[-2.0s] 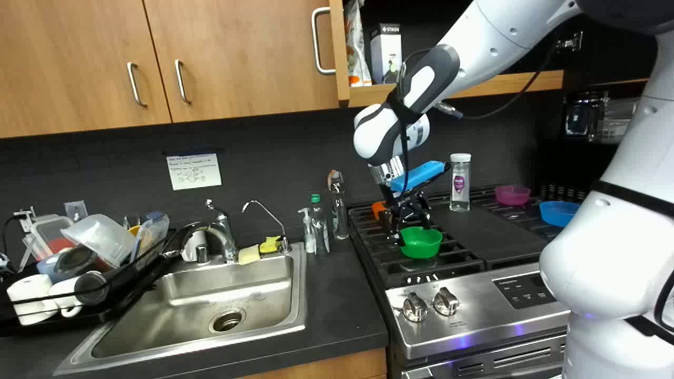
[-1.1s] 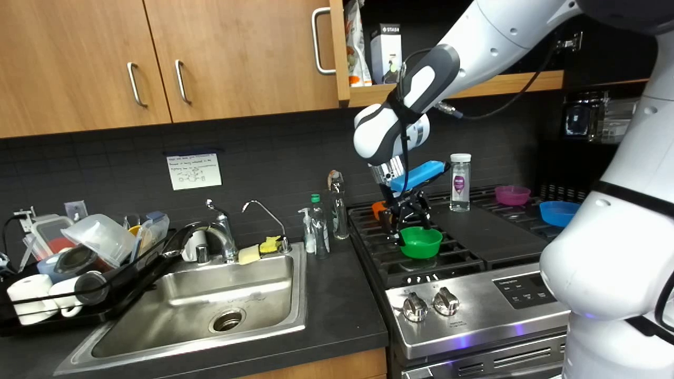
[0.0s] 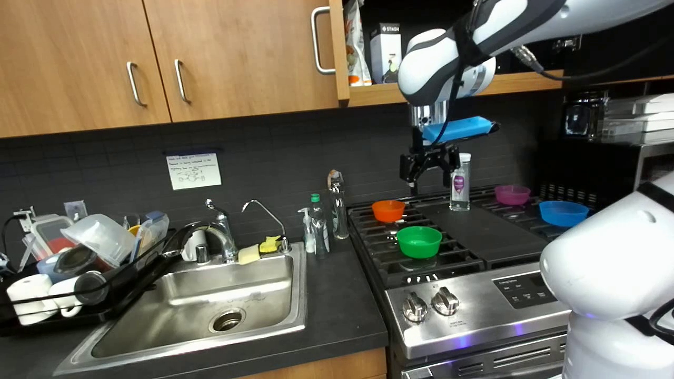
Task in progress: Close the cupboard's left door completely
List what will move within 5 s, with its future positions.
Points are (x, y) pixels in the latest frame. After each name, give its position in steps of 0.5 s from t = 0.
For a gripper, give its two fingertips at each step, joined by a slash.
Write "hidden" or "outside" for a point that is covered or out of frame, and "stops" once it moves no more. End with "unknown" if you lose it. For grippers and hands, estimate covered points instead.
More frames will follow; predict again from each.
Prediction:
gripper: (446, 188)/(416, 196) (449, 161)/(418, 170) (441, 131)/(409, 140) (429, 95)/(393, 102) (424, 60)/(387, 63) (414, 47)/(376, 44) (428, 30)/(390, 22) (431, 32)/(396, 18) (406, 39)/(379, 24) (344, 78)/(310, 75) (322, 69)/(279, 62)

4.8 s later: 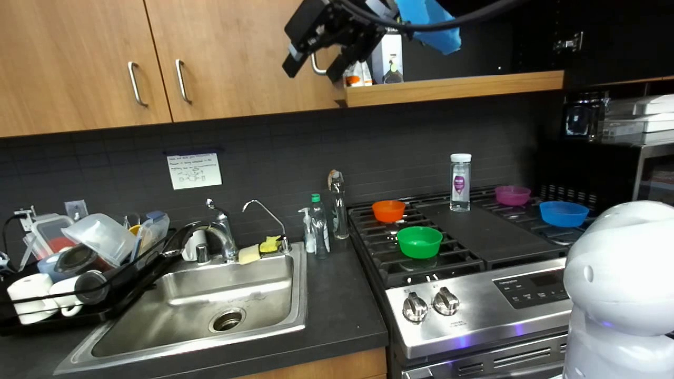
gripper: (328, 77)/(289, 73) (324, 91)/(277, 90) (342, 106)/(293, 118) (350, 88)/(296, 99) (355, 79)/(302, 93) (362, 48)/(306, 61) (361, 11)/(299, 19) outside outside outside outside

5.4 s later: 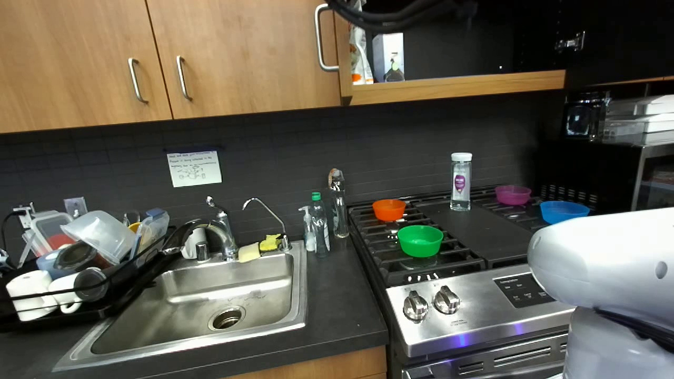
wooden cupboard door with metal handle: (339, 51) (339, 51) (339, 51) (339, 51) (339, 51) (339, 51) (339, 51) (339, 51) (340, 50) (345, 49) (358, 48)
gripper: outside outside outside outside outside outside outside (370, 0)/(333, 1) outside outside outside

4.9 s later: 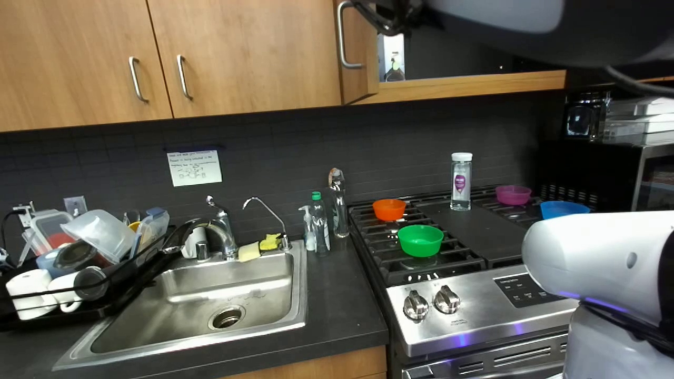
wooden cupboard door with metal handle: (357, 48) (366, 48) (373, 47) (379, 47) (389, 47) (401, 47) stops
gripper: outside outside outside outside outside outside/(429, 12) outside/(436, 10) outside/(448, 4) outside/(453, 14) (492, 9)/(447, 22) (507, 11)/(463, 22)

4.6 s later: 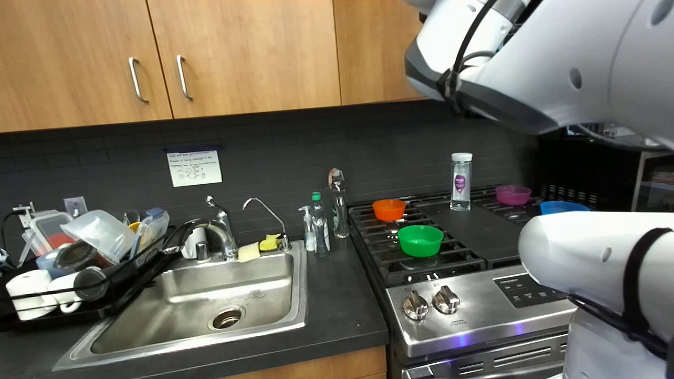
gripper: (494, 8)/(449, 21) (511, 13)/(468, 23) (513, 14)/(471, 21) (533, 22)/(491, 23) (525, 39)/(486, 36) (528, 30)/(485, 29) outside (566, 2)/(515, 5) (567, 0)/(516, 3) outside outside

